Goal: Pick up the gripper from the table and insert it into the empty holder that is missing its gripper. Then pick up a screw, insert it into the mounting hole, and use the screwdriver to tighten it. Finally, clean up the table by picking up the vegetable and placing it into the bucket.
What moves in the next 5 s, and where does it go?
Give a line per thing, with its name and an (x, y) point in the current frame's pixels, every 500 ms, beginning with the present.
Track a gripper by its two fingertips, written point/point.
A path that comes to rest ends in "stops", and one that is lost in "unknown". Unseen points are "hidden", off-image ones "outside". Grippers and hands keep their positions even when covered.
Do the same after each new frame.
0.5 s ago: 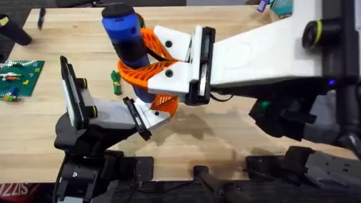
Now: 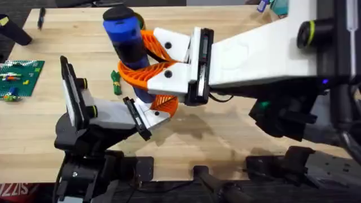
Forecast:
blue electric screwdriver: (130, 54) (129, 52) (129, 51) (128, 46) (128, 27) hidden hidden hidden hidden hidden (225, 42)
left gripper: (177, 94)/(178, 96) (177, 94)/(178, 96) (177, 94)/(178, 96) (177, 94)/(178, 96) (178, 94)/(179, 96) (178, 94)/(179, 96) (177, 93)/(178, 96) (177, 93)/(178, 95) (168, 90)/(176, 95) (156, 87)/(173, 94) (132, 80)/(157, 85)
right gripper: (118, 65)/(129, 34) (118, 63)/(128, 33) (117, 61)/(127, 32) (113, 51)/(124, 27) (96, 9)/(111, 5) (127, 17)/(138, 8) (169, 38)/(176, 17) (212, 58)/(213, 27) (226, 61)/(227, 35) (234, 59)/(235, 43) (243, 55)/(244, 47)

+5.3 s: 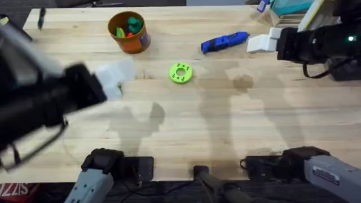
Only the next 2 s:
green toy asparagus bundle: (116, 82) (116, 82) (111, 69) (105, 55) (99, 41)
left gripper: (105, 73)/(134, 72) (86, 78)/(123, 65) (89, 63)/(116, 54) (92, 47)/(109, 42) (94, 32)/(102, 31)
right gripper: (251, 51)/(252, 45) (252, 65)/(252, 61) stops

